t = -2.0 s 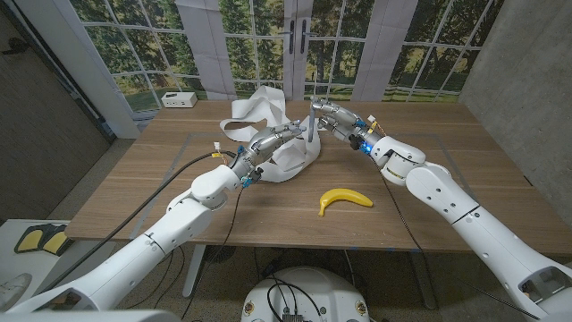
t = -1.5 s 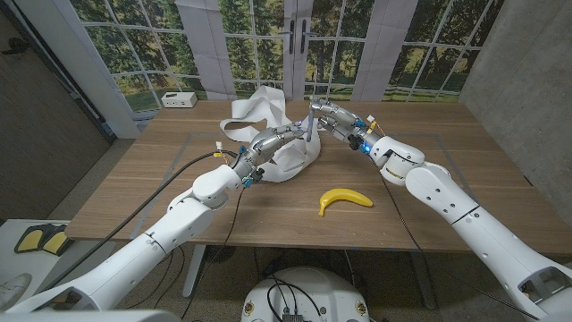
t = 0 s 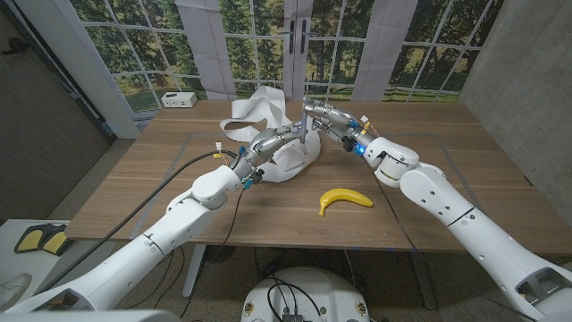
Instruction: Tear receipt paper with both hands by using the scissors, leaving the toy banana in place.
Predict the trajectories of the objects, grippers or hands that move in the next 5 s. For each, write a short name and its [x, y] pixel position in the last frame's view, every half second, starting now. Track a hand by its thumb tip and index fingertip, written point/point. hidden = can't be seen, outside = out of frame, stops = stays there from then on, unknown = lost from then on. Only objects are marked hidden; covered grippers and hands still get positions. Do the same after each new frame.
grey-handled scissors: [304, 114] [302, 115] [299, 116] [297, 118] [295, 121] [295, 119] stops
right robot hand: [310, 122]/[304, 105] [308, 123]/[301, 107] [306, 125]/[299, 108] [303, 126]/[296, 109] stops

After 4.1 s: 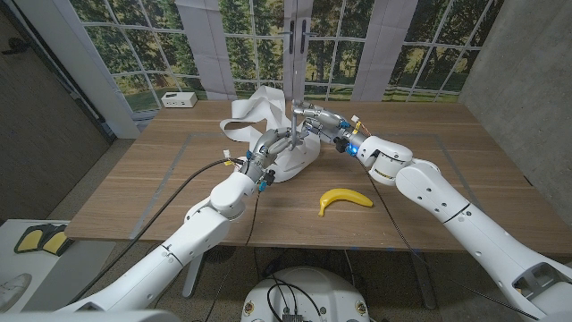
grey-handled scissors: [294, 116] [293, 116] [292, 116] [292, 116] [291, 115] [289, 112] [284, 108] [281, 106] stops
left robot hand: [293, 131]/[308, 133] [292, 131]/[307, 133] [291, 131]/[307, 134] [291, 131]/[306, 133] [291, 130]/[305, 132] [292, 126]/[304, 132] [293, 120]/[303, 135] [293, 116]/[302, 137] stops
right robot hand: [301, 124]/[293, 109] [301, 124]/[292, 109] [301, 125]/[292, 110] [300, 124]/[291, 109] [301, 125]/[291, 106] [303, 126]/[292, 105] [307, 129]/[297, 109] [310, 128]/[301, 110] [313, 126]/[305, 109] stops

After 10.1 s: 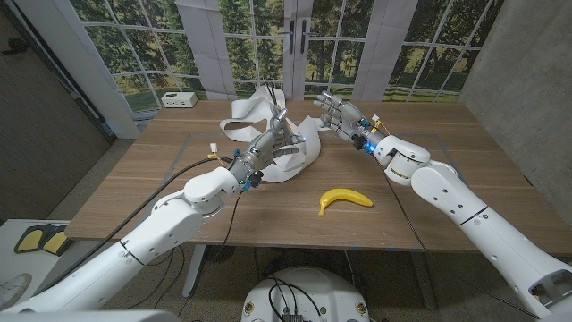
grey-handled scissors: [278, 113] [274, 114] [269, 117] [264, 121] [258, 123] [254, 124] stops
left robot hand: [286, 110]/[305, 140] [281, 111]/[303, 143] [275, 115]/[299, 146] [270, 119]/[294, 150] [265, 120]/[289, 152] [262, 121]/[286, 153] [258, 122]/[285, 155] stops
right robot hand: [321, 118]/[315, 102] [321, 119]/[315, 103] [322, 119]/[315, 103] [322, 119]/[314, 104] [321, 119]/[310, 106] [318, 119]/[304, 110] [315, 119]/[298, 112] [307, 120]/[294, 116] [303, 124]/[291, 121] [301, 128]/[290, 126] [300, 132]/[287, 130]

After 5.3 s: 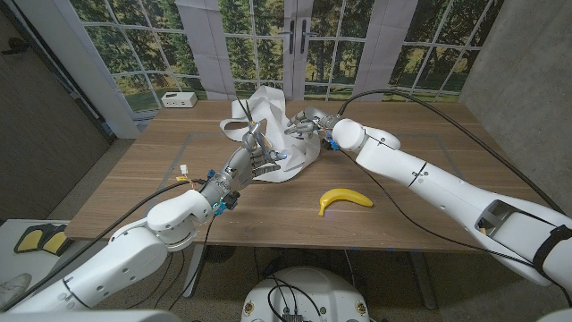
right robot hand: [299, 134]/[285, 132] [299, 136]/[283, 133] [299, 136]/[284, 134] [299, 137]/[286, 136] [299, 138]/[289, 138] [299, 139]/[292, 138] [299, 140]/[296, 138] [298, 136]/[294, 134] [298, 131]/[293, 131] [302, 122]/[298, 121] [307, 113]/[302, 111]

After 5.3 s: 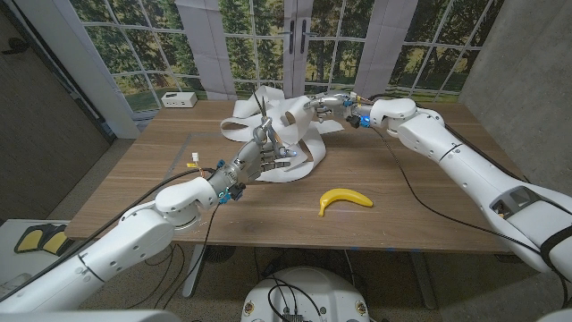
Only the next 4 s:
grey-handled scissors: [266, 123] [275, 127] [283, 131] [290, 133] [294, 134] stops
left robot hand: [269, 119]/[296, 154] [276, 123]/[302, 159] [283, 126]/[307, 165] [290, 126]/[313, 166] [294, 126]/[316, 167] stops
right robot hand: [309, 107]/[305, 106] [313, 100]/[308, 98] [316, 92]/[312, 90] [317, 90]/[314, 89] [318, 91]/[315, 89] [318, 93]/[315, 92] stops

